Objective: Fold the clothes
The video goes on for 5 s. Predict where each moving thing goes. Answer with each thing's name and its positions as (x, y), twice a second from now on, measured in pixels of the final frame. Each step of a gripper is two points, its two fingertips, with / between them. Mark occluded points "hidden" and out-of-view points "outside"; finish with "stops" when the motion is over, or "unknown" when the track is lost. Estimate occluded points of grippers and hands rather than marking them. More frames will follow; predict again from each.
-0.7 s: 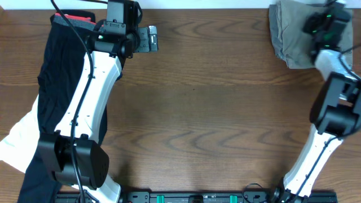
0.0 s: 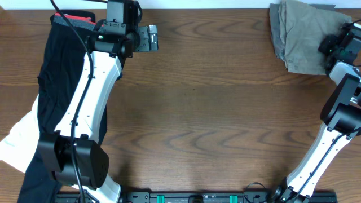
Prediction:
robot's right gripper: (332, 35)/(337, 37) outside/(317, 0) (281, 13)/(285, 13) (277, 8)/(288, 10) outside outside outside (269, 10)/(307, 9) (267, 85)/(299, 83) (260, 110)/(289, 108) (253, 117)/(281, 113)

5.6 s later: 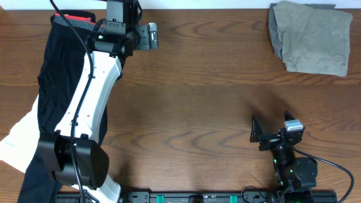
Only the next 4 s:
robot's left gripper: (125, 33)/(153, 33) (125, 34)/(153, 34) (113, 37)/(145, 38) (95, 91)/(125, 89) (98, 115)/(126, 112) (95, 116)/(124, 113) stops

